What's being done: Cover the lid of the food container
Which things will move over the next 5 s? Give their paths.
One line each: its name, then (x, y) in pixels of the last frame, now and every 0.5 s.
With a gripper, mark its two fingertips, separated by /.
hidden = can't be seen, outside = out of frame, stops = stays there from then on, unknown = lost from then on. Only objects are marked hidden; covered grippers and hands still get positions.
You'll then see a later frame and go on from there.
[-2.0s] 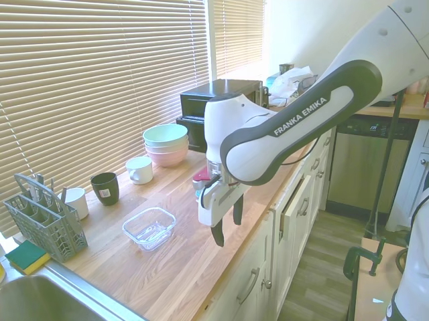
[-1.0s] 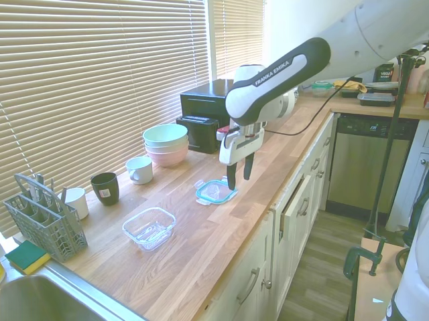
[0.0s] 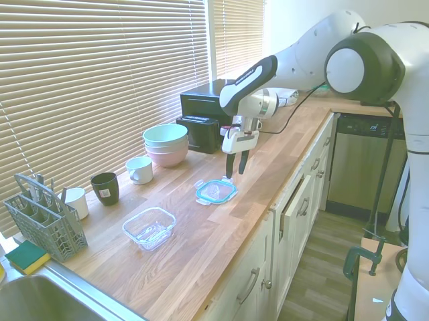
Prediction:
clear lid with blue rim: (216, 191) (216, 191) (216, 191) (216, 191) (216, 191) (215, 192) (214, 193) (211, 192) (208, 190) (205, 188) (200, 186)
robot gripper: (229, 178)/(241, 174) (227, 179)/(239, 177) (223, 181)/(236, 178) (220, 182)/(233, 179) (216, 183)/(229, 180) (216, 184)/(227, 180) (220, 183)/(226, 181) (216, 178)/(221, 176) (212, 173)/(216, 170) (207, 168)/(211, 165) (198, 165)/(203, 163)

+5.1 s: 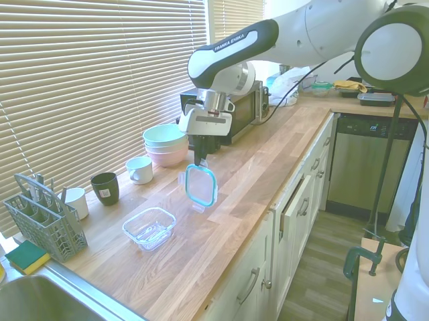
clear lid with blue rim: (200, 185) (188, 182) (177, 179) (174, 184) (172, 188) (169, 195) (164, 198) (159, 202) (158, 204) (157, 208) (156, 213)
robot gripper: (197, 165)/(202, 162) (183, 161)/(188, 159) (171, 159)/(177, 156) (168, 164)/(173, 161) (166, 168)/(170, 165) (162, 176)/(166, 173) (153, 183)/(157, 180) (143, 190)/(148, 187) (138, 196)/(143, 192) (133, 204)/(138, 200) (130, 216)/(134, 212)

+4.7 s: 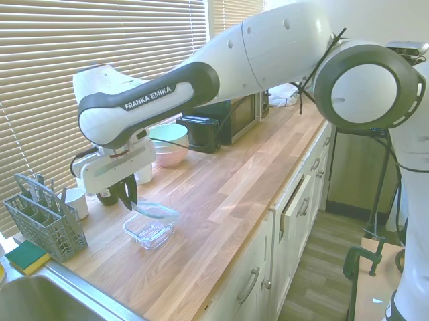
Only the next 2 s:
robot gripper: (131, 210)/(135, 207) (129, 221)/(133, 217) (128, 230)/(133, 227) (125, 232)/(135, 224) (122, 233)/(138, 222)

